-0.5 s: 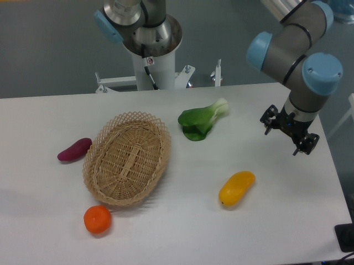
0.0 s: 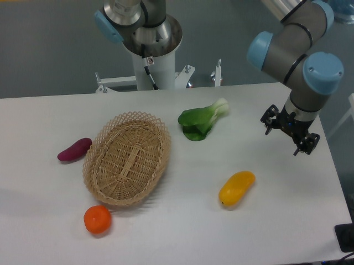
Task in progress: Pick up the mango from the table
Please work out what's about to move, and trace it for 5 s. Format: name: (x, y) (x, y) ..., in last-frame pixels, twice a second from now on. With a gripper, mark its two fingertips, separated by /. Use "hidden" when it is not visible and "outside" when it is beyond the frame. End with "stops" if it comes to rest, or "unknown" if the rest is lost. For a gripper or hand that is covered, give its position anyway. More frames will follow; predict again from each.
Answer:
yellow mango: (237, 188) (237, 188) (237, 188) (237, 188) (237, 188) (237, 188) (237, 188) (237, 188) (237, 188) (238, 187) (248, 181)
gripper: (295, 152)/(269, 133) (290, 155)/(264, 137) (286, 159)/(258, 141) (273, 167)/(245, 150) (264, 176)/(238, 158) (258, 190)/(230, 175) (251, 193)/(224, 177) (248, 200)/(222, 185) (244, 199)/(220, 185) (240, 196)/(225, 187) (251, 189)/(237, 182)

